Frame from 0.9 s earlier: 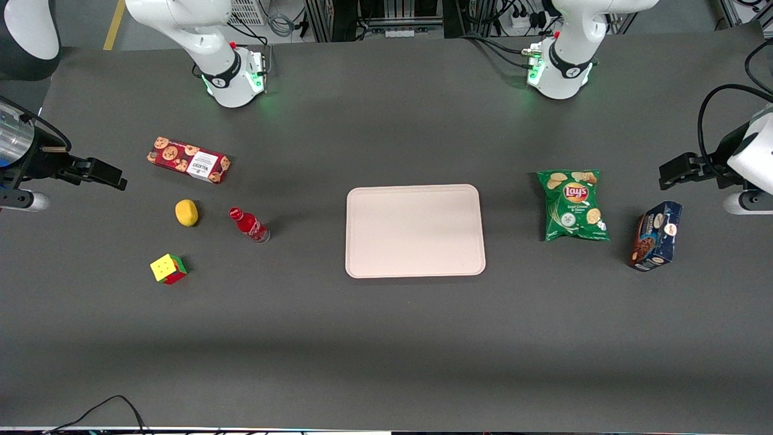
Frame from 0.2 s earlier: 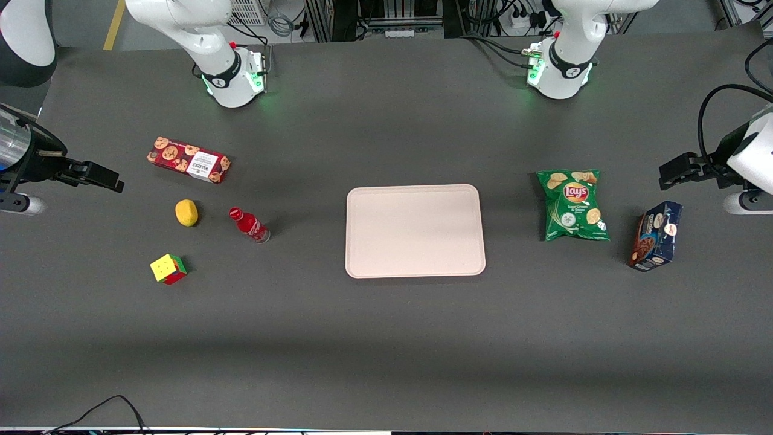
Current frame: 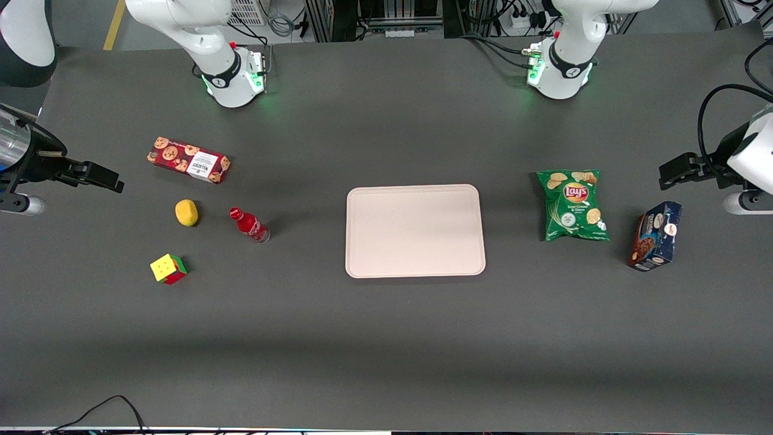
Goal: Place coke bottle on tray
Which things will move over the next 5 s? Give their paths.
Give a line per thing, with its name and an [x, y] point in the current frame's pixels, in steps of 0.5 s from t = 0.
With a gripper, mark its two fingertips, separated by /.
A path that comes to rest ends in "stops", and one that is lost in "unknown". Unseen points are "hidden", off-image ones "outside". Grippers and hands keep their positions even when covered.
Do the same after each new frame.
red coke bottle: [250, 225] [250, 225] [250, 225] [250, 225] [250, 225] [250, 225] [250, 225] [250, 225] [251, 226] [238, 216] [230, 189]
gripper: [81, 183]/[122, 189] [86, 184]/[127, 189] [137, 175]/[180, 172] [178, 182]/[220, 176] [210, 209]/[245, 204] [218, 213]/[251, 208] [226, 220]/[258, 215] [228, 222]/[258, 217] [236, 223]/[253, 220] [211, 210]/[230, 207] [209, 184]/[230, 178]

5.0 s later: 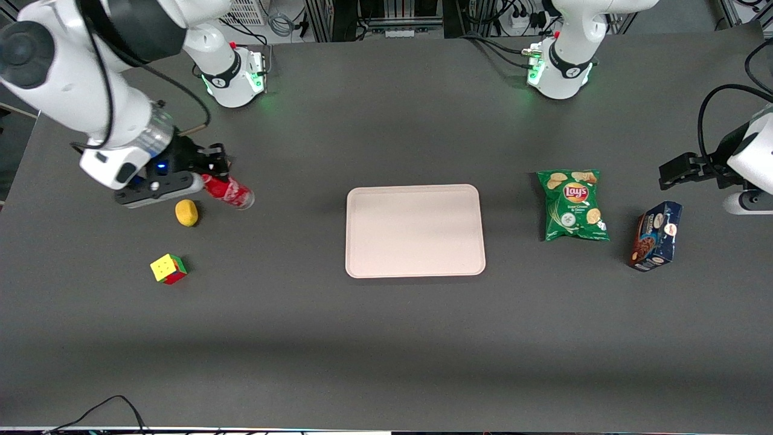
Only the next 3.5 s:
red coke bottle: [226, 190] [315, 179] [358, 206] [361, 219] stops
gripper: [205, 185]/[226, 179] [298, 165]/[318, 164] [346, 198]/[364, 198] [349, 217]/[367, 217] [351, 223]/[368, 223] [343, 222]/[376, 224] [329, 222]/[367, 215] [221, 200]/[265, 198]

